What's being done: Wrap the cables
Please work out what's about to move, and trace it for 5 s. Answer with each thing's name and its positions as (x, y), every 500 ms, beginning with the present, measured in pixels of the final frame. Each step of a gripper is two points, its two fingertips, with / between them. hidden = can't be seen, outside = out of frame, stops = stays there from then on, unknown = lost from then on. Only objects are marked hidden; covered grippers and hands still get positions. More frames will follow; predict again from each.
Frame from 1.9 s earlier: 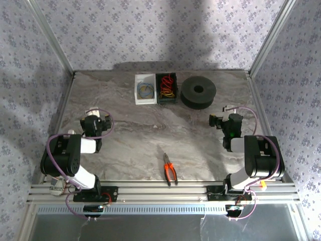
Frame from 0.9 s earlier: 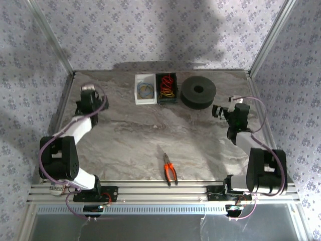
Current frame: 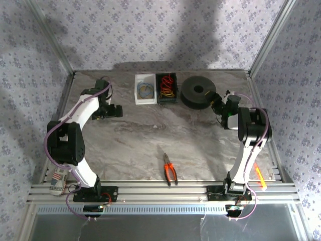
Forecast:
dark grey spool: (198, 92) (200, 93) (209, 97) (193, 108) (170, 119) (164, 123) stops
robot's left gripper: (101, 117)/(118, 116) (102, 118)/(120, 116) (103, 117)/(120, 116) (104, 116)/(121, 115) (105, 116)/(122, 115) (105, 118)/(123, 117) (105, 119)/(123, 118) (107, 115)/(125, 115) (108, 115)/(126, 115) stops
robot's right gripper: (207, 93)/(210, 100) (208, 94)/(208, 95) (215, 96)/(216, 96) (202, 105)/(202, 105) (175, 117)/(176, 118) (175, 121)/(176, 121) (176, 123)/(186, 127) (166, 94)/(181, 91) (161, 84)/(171, 82) (163, 79)/(171, 77) (163, 76)/(170, 76)

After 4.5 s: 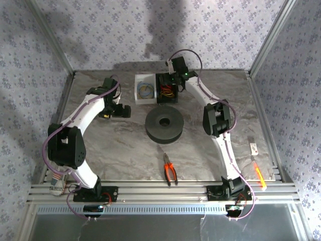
red cable: (167, 84) (167, 84) (167, 85) (167, 84) (166, 82) (163, 83) (155, 89) (150, 88) (148, 93) (148, 96) (148, 97)
robot's left gripper: (109, 115)/(127, 116) (110, 116)/(127, 116) (110, 116)/(127, 116) (110, 116)/(127, 116) (110, 116)/(127, 116) (114, 112)/(131, 112) (133, 103)/(144, 100) (139, 99)/(144, 97) stops
robot's right gripper: (163, 79)/(171, 78) (163, 76)/(170, 76) (164, 78)/(168, 78) (165, 78)/(167, 78) (165, 73)/(165, 73) (162, 75)/(162, 75) (157, 82)/(158, 82) (155, 80)/(155, 80) (153, 87)/(153, 87) (151, 88)/(151, 88) (152, 90)/(152, 90)

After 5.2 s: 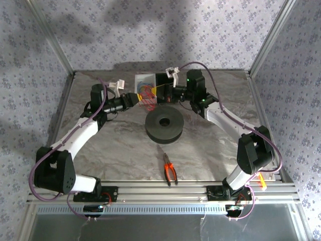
red cable: (148, 97) (148, 97) (148, 95) (147, 95) (146, 95) (148, 93) (158, 88) (169, 83) (168, 86) (168, 88) (166, 111)
robot's left gripper: (139, 99)/(141, 98) (140, 102)/(142, 100) (140, 102)/(142, 101) (141, 101)/(143, 99) (142, 104)/(143, 103) (142, 105)/(142, 105) (128, 102)/(128, 102) (104, 90)/(104, 90) (68, 92)/(68, 92) (59, 95)/(59, 95) (104, 91)/(105, 91)
robot's right gripper: (152, 90)/(152, 90) (152, 89)/(152, 89) (148, 87)/(148, 87) (147, 90)/(147, 90) (148, 89)/(149, 89) (149, 88)/(149, 88) (184, 82)/(184, 82) (239, 82)/(239, 82) (267, 82)/(267, 82) (278, 84)/(278, 84) (234, 75)/(235, 76)

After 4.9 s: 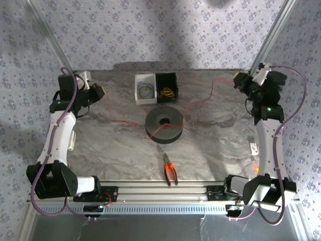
red cable: (167, 110) (161, 115) (160, 103) (160, 99) (163, 101) (165, 101) (172, 101) (167, 101) (171, 101) stops
robot's left gripper: (103, 91)/(103, 91) (106, 87)/(106, 87) (105, 71)/(105, 71) (105, 68)/(105, 68) (106, 68)/(106, 68) (102, 65)/(102, 65) (100, 63)/(100, 63) (103, 61)/(103, 61) (108, 62)/(108, 62) stops
robot's right gripper: (236, 75)/(237, 75) (221, 76)/(223, 77) (216, 67)/(225, 70) (208, 65)/(225, 70) (213, 70)/(231, 75) (215, 81)/(232, 86) (222, 84)/(242, 87) (173, 81)/(189, 73) (119, 89)/(126, 77) (116, 87)/(121, 78) (116, 87)/(119, 82)

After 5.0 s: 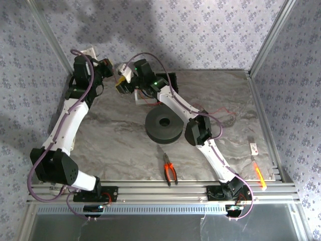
dark grey spool: (165, 125) (165, 125) (165, 125) (165, 125) (165, 125) (165, 125) (165, 125) (165, 125) (156, 123) (142, 120) (124, 120)
robot's left gripper: (108, 61)/(108, 61) (100, 68)/(100, 68) (95, 82)/(95, 82) (97, 91)/(102, 89) (93, 105)/(110, 101) (121, 135)/(135, 130) (141, 124)/(150, 120) (150, 122)/(156, 119) (152, 123)/(155, 121) (147, 113)/(147, 113) (125, 116)/(126, 116)
robot's right gripper: (116, 86)/(119, 82) (119, 80)/(119, 79) (120, 79)/(120, 79) (122, 80)/(122, 80) (128, 78)/(128, 77) (130, 76)/(130, 75) (130, 78)/(131, 77) (131, 78)/(131, 77) (132, 78)/(132, 78) (132, 78)/(132, 78) (132, 75)/(132, 75)

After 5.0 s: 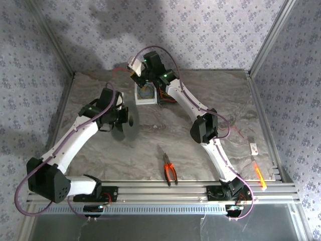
dark grey spool: (125, 120) (117, 120) (118, 120) (117, 123) (117, 125) (116, 128) (116, 126) (116, 124) (117, 124) (118, 122) (119, 122)
red cable: (173, 100) (173, 101) (173, 101) (174, 102) (176, 102) (178, 102) stops
robot's left gripper: (126, 116)/(126, 116) (121, 115)/(122, 115) (121, 114)/(123, 114) (118, 109)/(126, 109) (96, 120)/(107, 119) (107, 123)/(107, 123) (107, 118)/(108, 118) (106, 116)/(109, 116) (105, 112)/(115, 111) (110, 113)/(111, 113) (111, 112)/(111, 112)
robot's right gripper: (132, 75)/(132, 75) (132, 77)/(132, 76) (132, 78)/(132, 77) (134, 79)/(135, 79) (135, 84)/(136, 84) (130, 94)/(130, 93) (130, 98)/(130, 97) (131, 96)/(131, 96) (130, 95)/(130, 95) (129, 96)/(129, 96) (128, 101)/(128, 94)

